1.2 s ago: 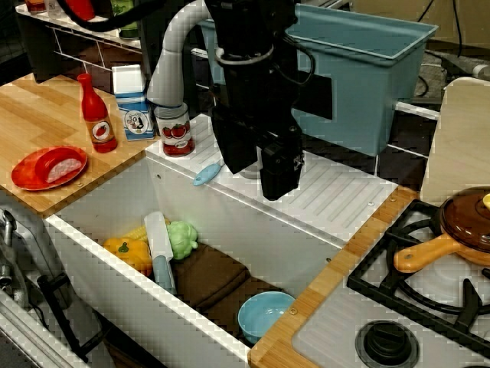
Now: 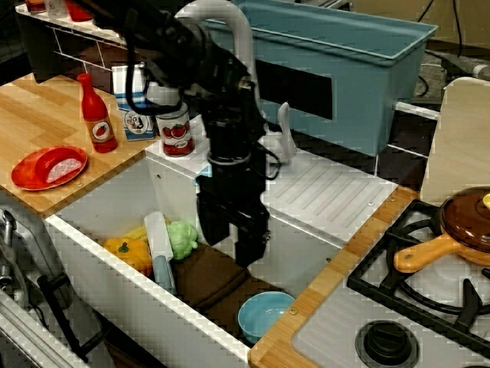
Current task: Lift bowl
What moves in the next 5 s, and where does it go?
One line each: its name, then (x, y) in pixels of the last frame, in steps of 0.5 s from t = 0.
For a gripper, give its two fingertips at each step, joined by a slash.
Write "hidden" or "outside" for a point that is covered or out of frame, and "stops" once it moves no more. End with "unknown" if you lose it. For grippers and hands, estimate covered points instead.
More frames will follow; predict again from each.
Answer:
black robot gripper: (213, 243)/(246, 265) (214, 264)/(248, 283) (212, 280)/(247, 297) (212, 294)/(248, 308) (215, 307)/(253, 320) (220, 317)/(257, 328) (231, 320)/(266, 330) (240, 322)/(271, 330) (240, 323)/(260, 330) (237, 323)/(250, 329) (229, 327)/(240, 332)

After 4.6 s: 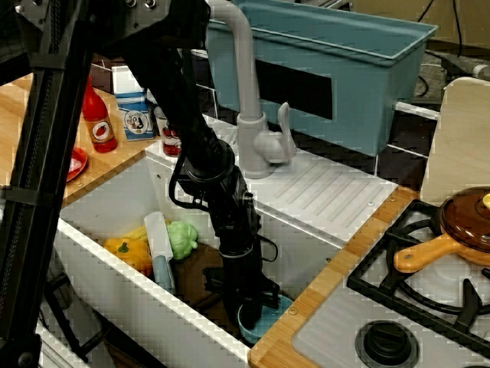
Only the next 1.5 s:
light blue bowl: (269, 320) (263, 317) (276, 287) (288, 257)
black robot gripper: (237, 323)/(248, 328) (231, 320)/(243, 325) (242, 288)/(255, 292) (252, 256)/(266, 260)

